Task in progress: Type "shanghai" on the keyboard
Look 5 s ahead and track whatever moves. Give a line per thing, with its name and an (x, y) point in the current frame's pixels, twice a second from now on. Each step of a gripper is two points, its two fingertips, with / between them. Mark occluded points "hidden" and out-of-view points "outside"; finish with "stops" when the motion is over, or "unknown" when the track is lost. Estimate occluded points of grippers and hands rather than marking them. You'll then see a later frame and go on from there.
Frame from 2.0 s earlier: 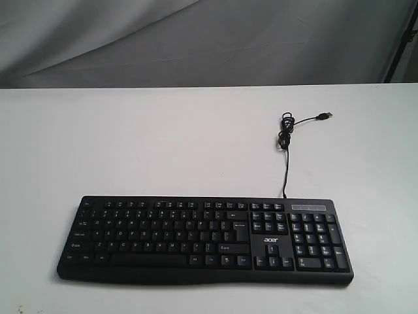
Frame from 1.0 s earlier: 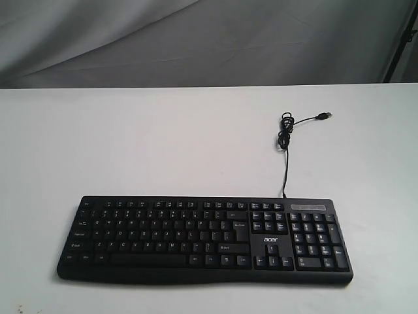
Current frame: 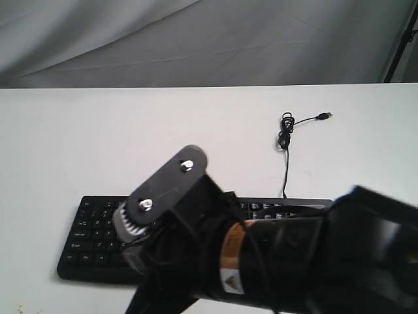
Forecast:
robot's right gripper: (133, 252)/(133, 252) (93, 229)/(93, 229) (98, 229)/(98, 229) (100, 227)/(100, 227) (101, 228)/(101, 228) (99, 223)/(99, 223) (152, 231)/(152, 231) (148, 226)/(148, 226) (150, 232)/(150, 232) (151, 233)/(151, 233) (146, 231)/(146, 231)

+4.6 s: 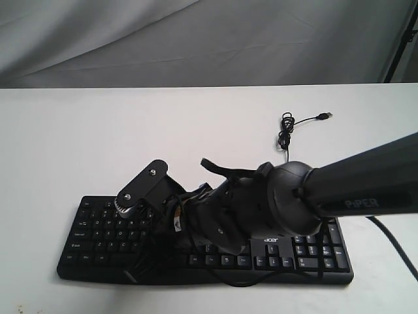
robot's right gripper: (151, 234)/(151, 234) (132, 224)/(132, 224) (84, 228)/(84, 228) (85, 234)/(85, 234) (90, 236)/(90, 236) (125, 234)/(125, 234) (158, 241)/(158, 241) (158, 242)/(158, 242) (157, 242)/(157, 242) (142, 225)/(142, 225) (141, 232)/(141, 232)

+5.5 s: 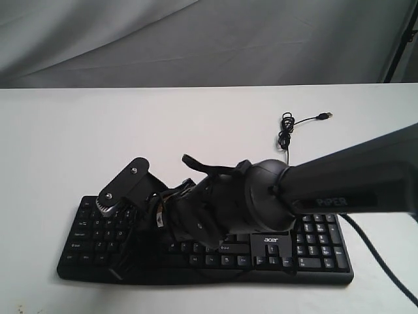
robot's right gripper: (137, 231)/(137, 231) (139, 227)/(139, 227) (151, 227)/(151, 227) (152, 228)/(152, 228) (153, 232)/(153, 232) (142, 228)/(142, 228) (84, 227)/(84, 227) (88, 230)/(88, 230) (91, 234)/(91, 234) (116, 217)/(116, 217) (170, 219)/(170, 219)

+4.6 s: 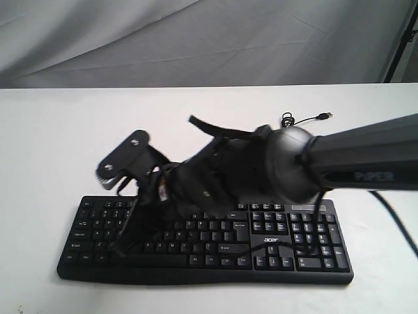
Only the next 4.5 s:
robot's right gripper: (140, 211)/(140, 211) (173, 215)/(173, 215) (175, 219)/(175, 219) (174, 219)/(174, 219) (160, 223)/(160, 223) (246, 293)/(246, 293) (334, 271)/(334, 271) outside outside outside

